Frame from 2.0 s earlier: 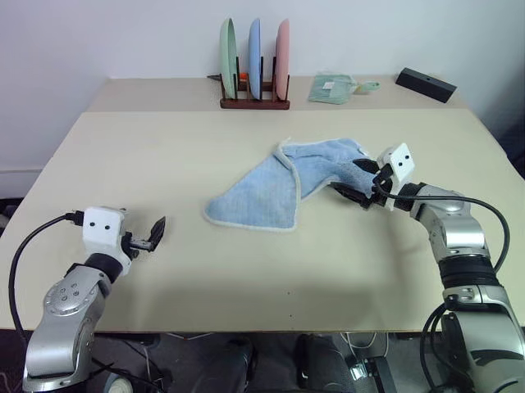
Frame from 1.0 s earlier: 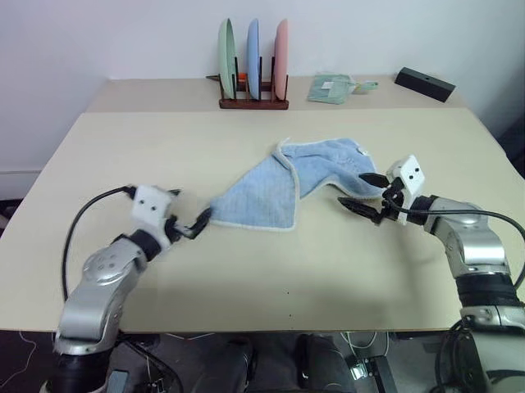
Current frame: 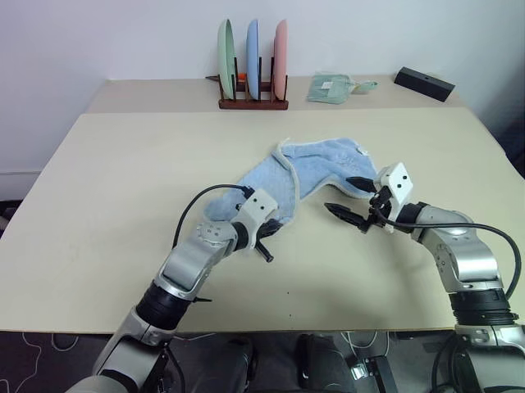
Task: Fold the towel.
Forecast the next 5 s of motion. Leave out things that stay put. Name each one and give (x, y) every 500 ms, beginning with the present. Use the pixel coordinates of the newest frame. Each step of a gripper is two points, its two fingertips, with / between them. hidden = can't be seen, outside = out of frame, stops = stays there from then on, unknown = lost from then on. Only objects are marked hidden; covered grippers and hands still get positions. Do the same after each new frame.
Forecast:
light blue towel: (289, 183) (278, 192) (267, 201) (254, 202) (273, 207) (289, 219) (292, 221) (292, 220) (291, 219) (290, 219) (288, 215)
left gripper: (283, 224)/(280, 221) (224, 242)/(221, 237) (165, 259)/(162, 254) (169, 256)/(166, 252) (178, 244)/(174, 240) (184, 236)/(180, 233) (184, 236)/(180, 232) (181, 235)/(178, 232) (177, 226)/(173, 223) (175, 219)/(171, 216) (172, 207)/(168, 204)
right gripper: (324, 204)/(345, 179) (333, 188)/(353, 160) (341, 173)/(361, 142) (317, 188)/(335, 167) (345, 210)/(352, 202) (359, 230)/(366, 208) (368, 217)/(373, 196) (374, 229)/(378, 203) (359, 212)/(370, 180) (344, 197)/(358, 179) (349, 185)/(353, 179)

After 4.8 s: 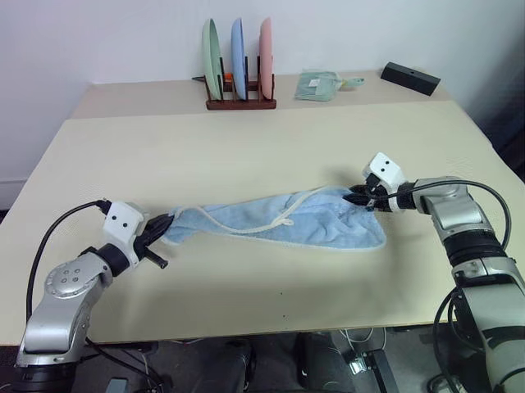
light blue towel: (287, 219) (290, 210) (279, 214) (269, 218) (261, 219) (260, 213) (257, 212) (259, 212) (260, 212) (260, 211) (311, 207)
left gripper: (174, 217)/(170, 214) (170, 192)/(167, 189) (160, 213)/(156, 211) (150, 235)/(146, 233) (145, 238)/(141, 236) (149, 215)/(144, 213) (153, 209)/(129, 205) (166, 200)/(131, 189) (230, 207)/(202, 185) (268, 232)/(246, 202) (270, 237)/(247, 209)
right gripper: (343, 196)/(349, 188) (358, 169)/(360, 165) (366, 189)/(369, 184) (375, 208)/(378, 203) (372, 210)/(376, 203) (357, 188)/(360, 183) (363, 190)/(375, 173) (368, 206)/(388, 190) (349, 216)/(358, 213) (355, 203)/(356, 205) (415, 187)/(415, 190)

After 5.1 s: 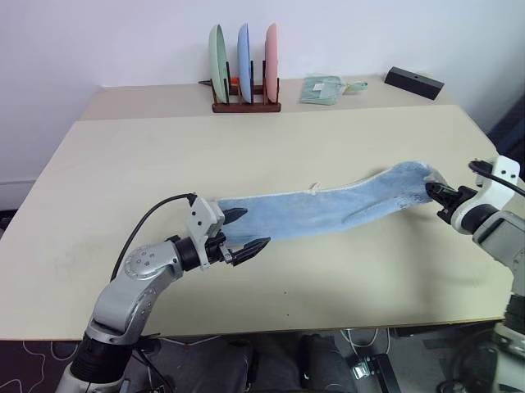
light blue towel: (322, 206) (288, 213) (288, 214) (289, 214) (287, 215) (289, 215) (292, 215) (228, 212) (240, 211) (257, 215) (256, 216)
left gripper: (270, 238)/(248, 210) (267, 235)/(244, 208) (263, 240)/(239, 214) (248, 256)/(222, 236) (231, 252)/(202, 245) (226, 229)/(212, 230) (226, 226)/(224, 227) (159, 206)/(156, 207) (234, 204)/(232, 202) (286, 224)/(280, 218) (268, 219)/(251, 204)
right gripper: (427, 183)/(427, 187) (313, 214)/(317, 211) (302, 236)/(308, 216) (318, 196)/(321, 190) (309, 199)/(317, 187) (298, 209)/(310, 184) (292, 217)/(307, 187) (293, 218)/(308, 188) (295, 214)/(310, 186) (296, 217)/(312, 190) (293, 211)/(306, 187)

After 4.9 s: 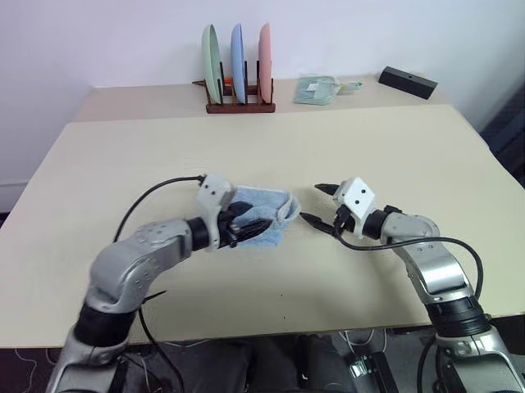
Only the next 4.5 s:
light blue towel: (256, 216) (254, 217) (252, 219) (251, 220) (249, 221) (244, 220) (395, 174) (407, 184) (419, 194) (429, 201)
left gripper: (272, 221)/(253, 205) (252, 209)/(244, 202) (240, 212)/(236, 209) (216, 217)/(213, 215) (205, 224)/(202, 222) (211, 228)/(208, 225) (224, 192)/(221, 190) (204, 192)/(200, 190) (184, 191)/(180, 189) (167, 191)/(163, 190)
right gripper: (299, 213)/(314, 186) (269, 201)/(275, 191) (259, 210)/(264, 203) (269, 221)/(284, 211) (267, 222)/(270, 221) (261, 216)/(263, 215) (410, 170)/(413, 171) (389, 169)/(403, 162) (368, 167)/(393, 152) (345, 170)/(376, 149)

